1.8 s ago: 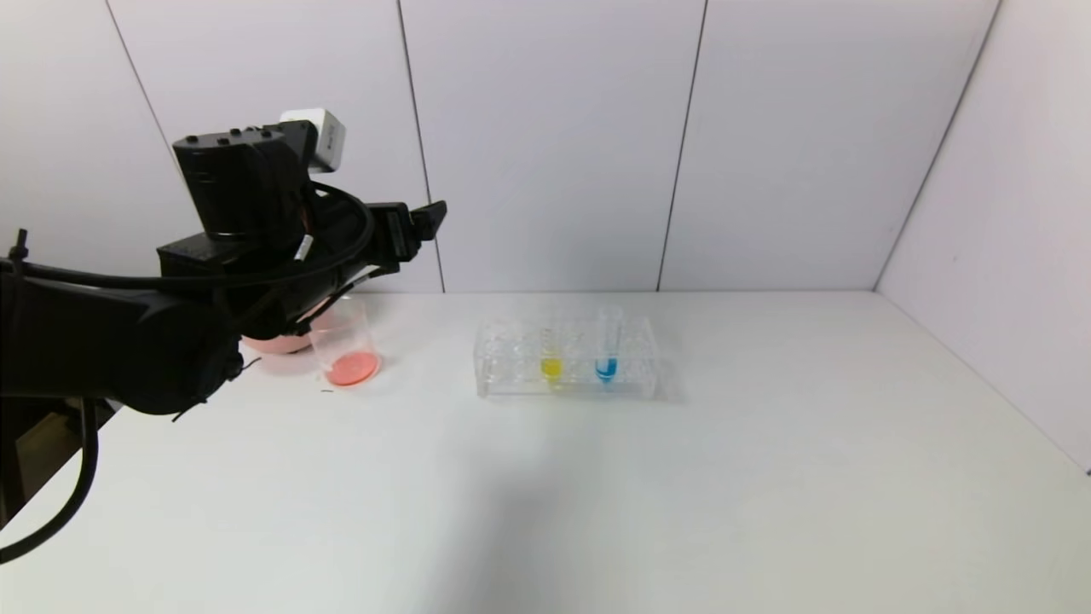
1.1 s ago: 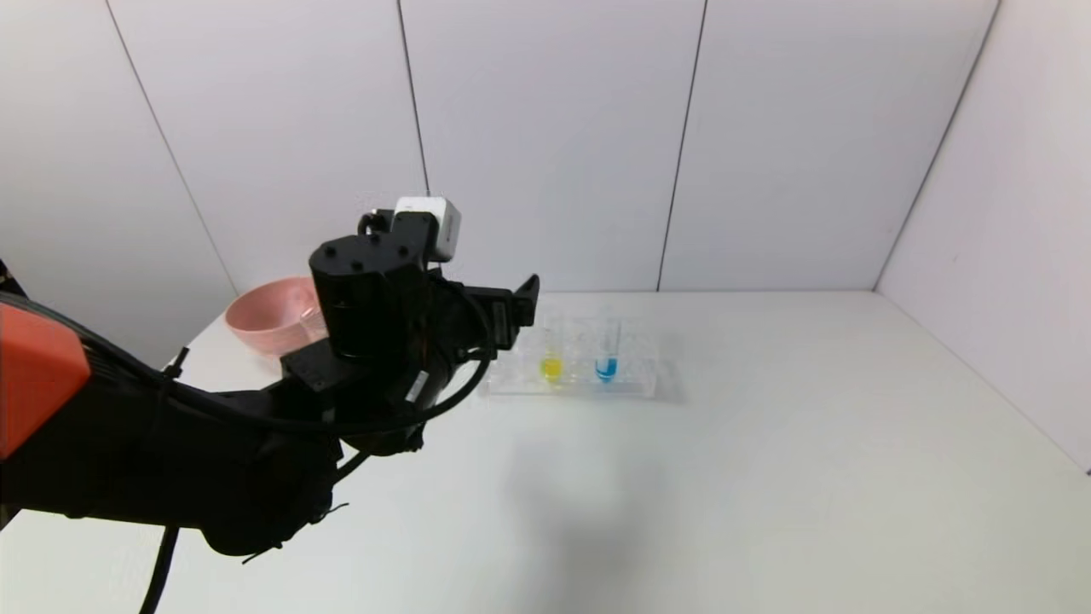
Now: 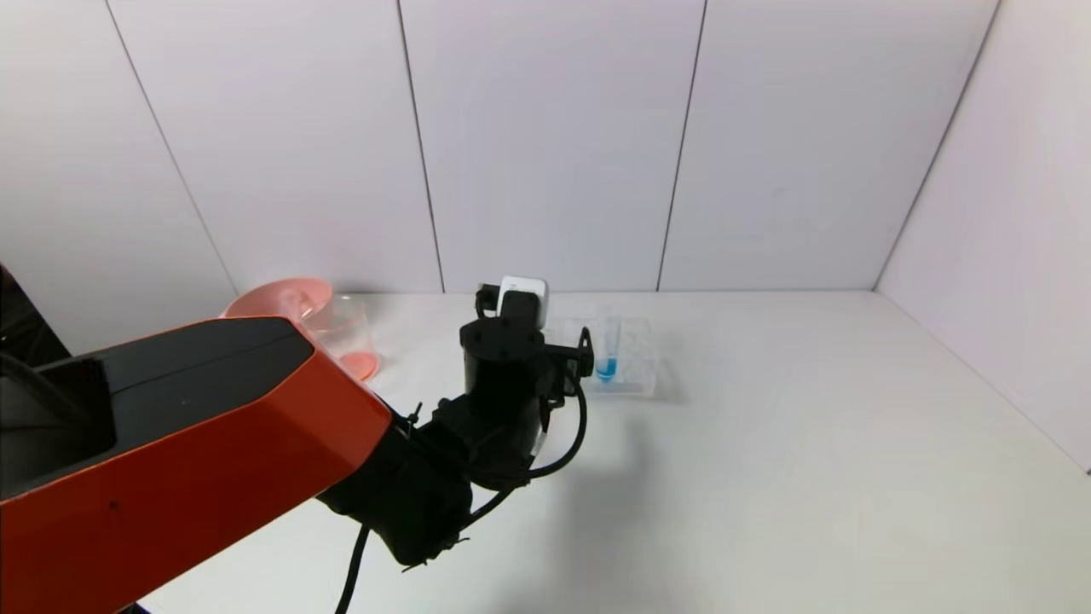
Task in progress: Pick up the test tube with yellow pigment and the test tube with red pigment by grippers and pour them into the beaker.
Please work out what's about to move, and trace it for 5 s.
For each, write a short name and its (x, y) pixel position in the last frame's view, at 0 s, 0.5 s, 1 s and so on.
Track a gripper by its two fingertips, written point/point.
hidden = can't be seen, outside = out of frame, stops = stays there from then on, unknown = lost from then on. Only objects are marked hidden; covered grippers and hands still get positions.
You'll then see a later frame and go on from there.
robot's left gripper: (505, 323)/(582, 332) (500, 316)/(572, 323) (502, 314)/(573, 320) (507, 312)/(577, 319) (513, 310)/(581, 315) (518, 318)/(585, 323) (519, 319)/(586, 324) (536, 321)/(571, 325) (544, 322)/(562, 324) (543, 319)/(562, 321) (542, 299)/(561, 302)

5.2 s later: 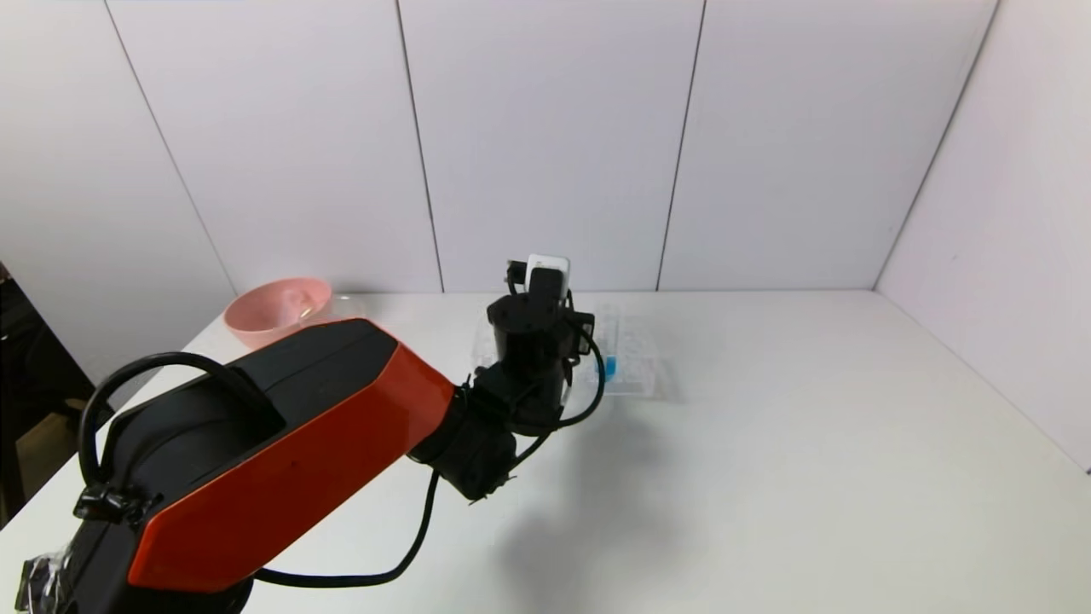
test tube with yellow pigment: hidden hidden hidden hidden hidden (221, 194) (215, 214) (226, 245) (232, 260) (241, 259) (254, 268)
robot's left gripper: (540, 289)/(560, 292) (536, 271)/(558, 273) (519, 237)/(543, 240) (402, 182)/(428, 185) (286, 159)/(313, 161) (211, 170)/(239, 173) (211, 193)/(237, 196) (237, 221)/(259, 226) (245, 237)/(264, 246) (268, 239)/(283, 249) (277, 254)/(289, 266)

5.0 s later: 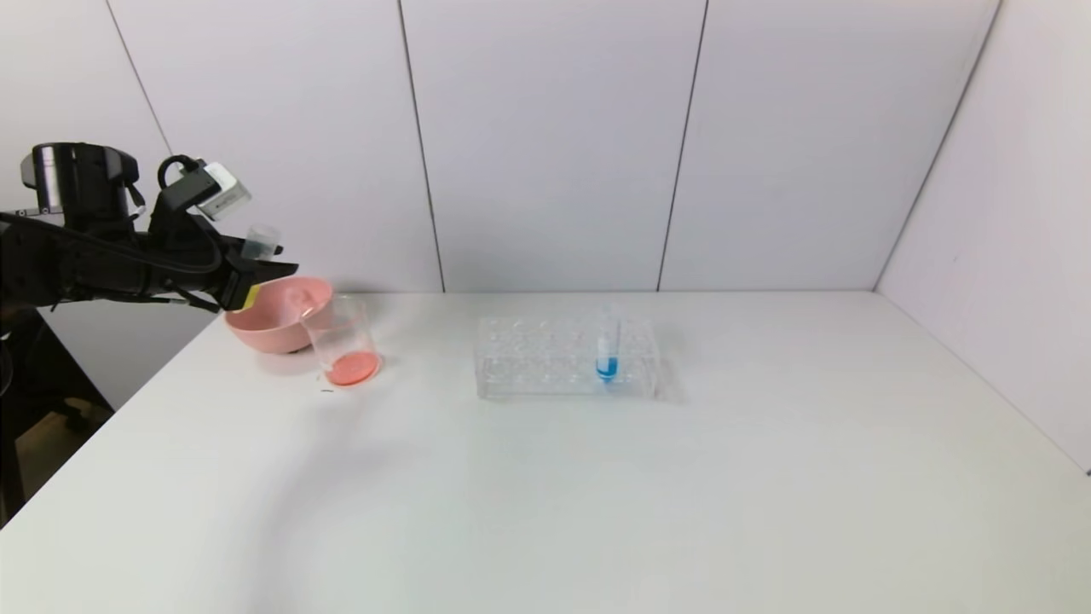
test tube with yellow pigment: (254, 268) (243, 274) (223, 283) (224, 283) (225, 282) (229, 283) (233, 285) (238, 286) (242, 287) (247, 288) (252, 290)
robot's left gripper: (277, 254)/(289, 266) (266, 261)/(278, 275) (252, 271)/(260, 288) (256, 273)/(263, 290) (262, 275)/(266, 293) (269, 278)/(270, 295) (268, 282)/(269, 300) (273, 288)/(273, 306) (279, 289)/(279, 307) stops

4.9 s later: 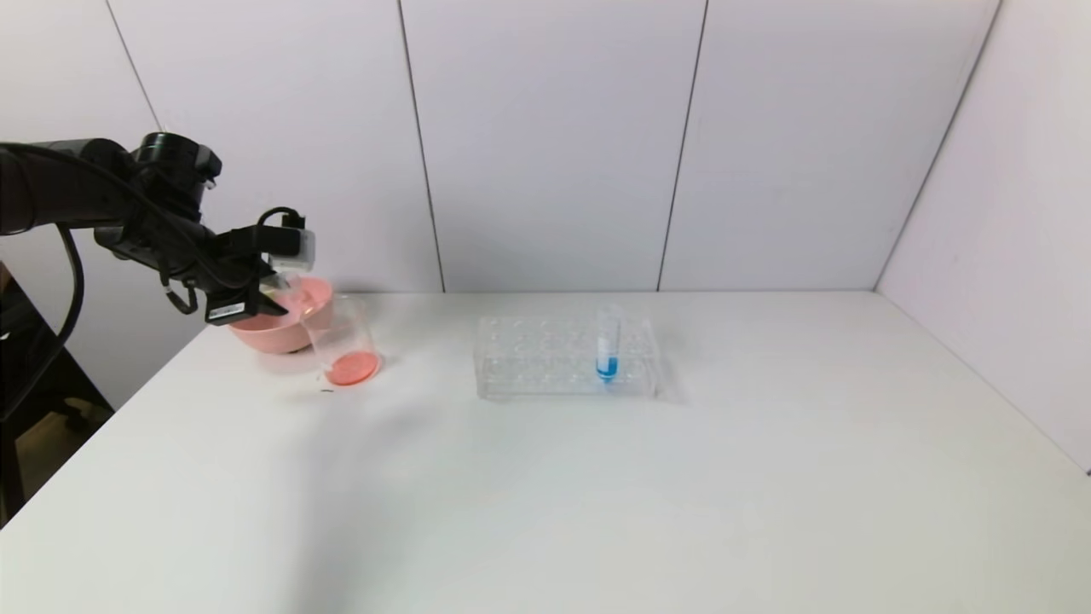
test tube with yellow pigment: (251, 288) (256, 294) (262, 297) (265, 297) (267, 297) (264, 296) (263, 295) (262, 292) (260, 281) (255, 267) (246, 248)
robot's left gripper: (283, 290)/(283, 308) (286, 295)/(285, 313) (286, 298)/(285, 316) (284, 300)/(282, 318) (284, 298)/(283, 316) (281, 294)/(279, 313) (275, 290)/(270, 309) (277, 290)/(272, 308) (274, 278)/(274, 297) (279, 261)/(286, 278) (271, 239)/(287, 250)

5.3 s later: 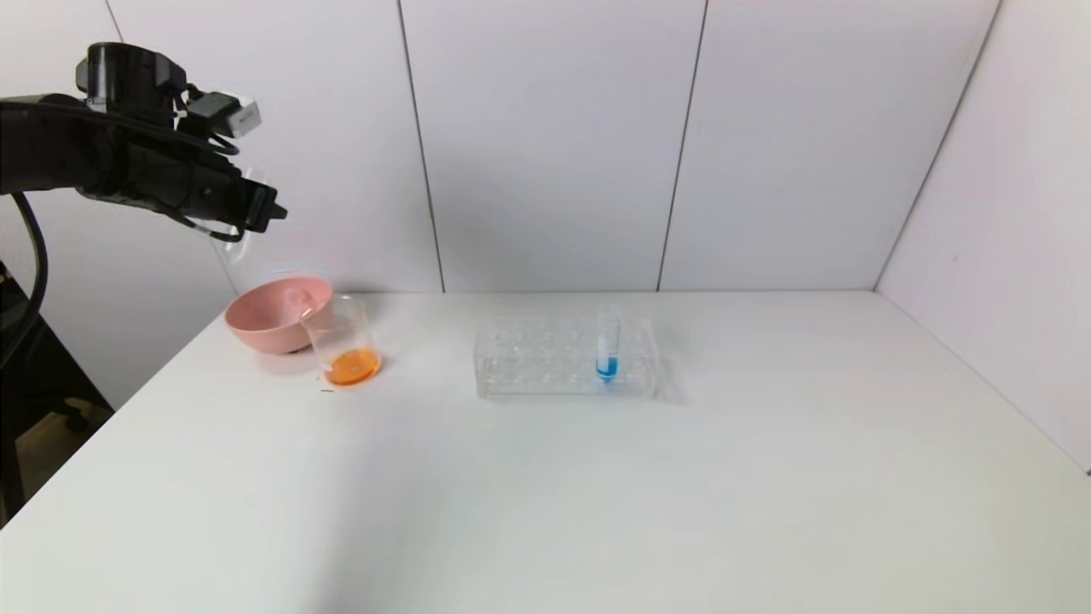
test tube with yellow pigment: (242, 215) (255, 225) (266, 262) (276, 285) (278, 288) (278, 301) (282, 310) stops
robot's left gripper: (259, 205)/(278, 211) (263, 210)/(283, 211) (259, 238)/(278, 235) (265, 255)/(283, 253) (265, 254)/(284, 252) (263, 254)/(287, 253) (242, 250)/(304, 245) (188, 199)/(267, 195) (93, 110)/(192, 112) outside outside

